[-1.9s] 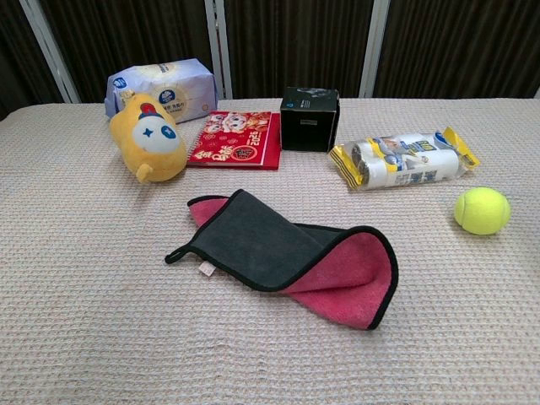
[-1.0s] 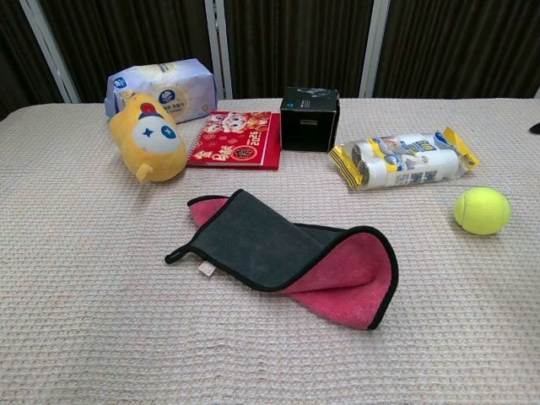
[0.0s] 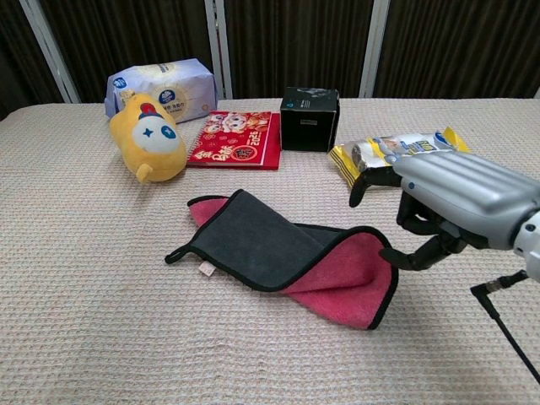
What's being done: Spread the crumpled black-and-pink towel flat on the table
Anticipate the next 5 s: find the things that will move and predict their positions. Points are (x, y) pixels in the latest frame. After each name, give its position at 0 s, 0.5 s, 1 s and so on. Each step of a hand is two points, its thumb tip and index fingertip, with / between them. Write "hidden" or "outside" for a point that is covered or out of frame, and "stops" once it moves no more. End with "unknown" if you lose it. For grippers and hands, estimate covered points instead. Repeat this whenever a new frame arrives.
black-and-pink towel: (291, 257) (291, 257) (291, 257) (292, 257) (292, 251) (291, 232) (292, 211) (293, 202) (294, 200) (295, 197) (299, 192)
left hand: outside outside outside outside outside (52, 210)/(62, 126) (118, 221)/(124, 156) (181, 238)/(181, 189) (214, 255)/(206, 218) (223, 254)/(207, 232) (212, 219)/(196, 217)
right hand: (381, 252)/(353, 205) (377, 253)/(353, 209) (370, 258)/(357, 222) (368, 245)/(365, 230) (365, 228)/(363, 213) (343, 178)/(341, 163) (329, 130)/(328, 115) (327, 110)/(327, 95) (327, 106)/(328, 91) (333, 105)/(334, 90) (346, 102)/(348, 87)

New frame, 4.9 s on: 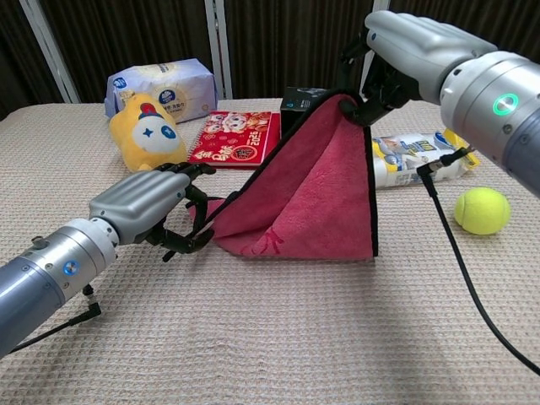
black-and-pink towel: (299, 194) (302, 183) (305, 163) (303, 136) (299, 120) (302, 93) (305, 108) (305, 162) (300, 186) (297, 197) (294, 210)
left hand: (212, 232)/(196, 230) (213, 168)/(198, 164) (215, 112)/(206, 105) (220, 44)/(214, 36) (231, 15)/(224, 8) (237, 3)/(230, 1) (240, 23)/(233, 17) (213, 93)/(205, 85) (192, 122)/(185, 114) (178, 143)/(175, 133) (166, 164)/(167, 151)
right hand: (341, 104)/(343, 89) (369, 96)/(370, 80) (397, 83)/(400, 65) (397, 42)/(403, 24) (381, 23)/(388, 8) (372, 7)/(380, 2) (381, 30)/(387, 22) (401, 108)/(402, 93) (413, 152)/(413, 132) (421, 172)/(420, 154) (429, 193)/(429, 178)

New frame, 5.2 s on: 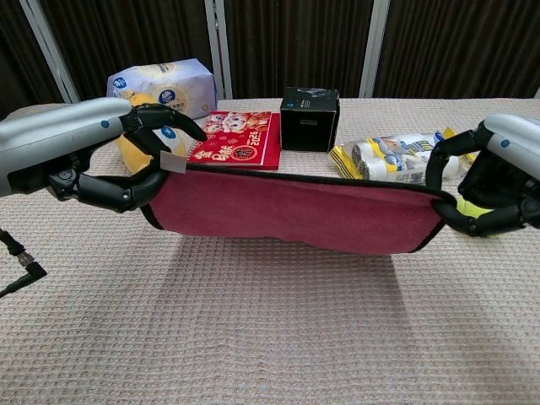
black-and-pink towel: (294, 215) (295, 232) (295, 247) (296, 259) (297, 269) (300, 278) (302, 292) (301, 297) (299, 299) stops
left hand: (166, 170)/(167, 158) (168, 201)/(169, 188) (179, 233)/(180, 218) (183, 256)/(185, 242) (186, 285)/(188, 268) (190, 305)/(194, 279) (189, 331)/(205, 281) (175, 326)/(203, 254) (137, 321)/(176, 230) (71, 297)/(106, 180) (0, 266)/(16, 151)
right hand: (434, 203)/(433, 189) (435, 234)/(434, 221) (432, 265)/(430, 251) (429, 296)/(426, 283) (430, 319)/(426, 305) (437, 335)/(417, 311) (448, 353)/(403, 281) (455, 349)/(401, 257) (472, 332)/(416, 233) (481, 323)/(423, 221) outside

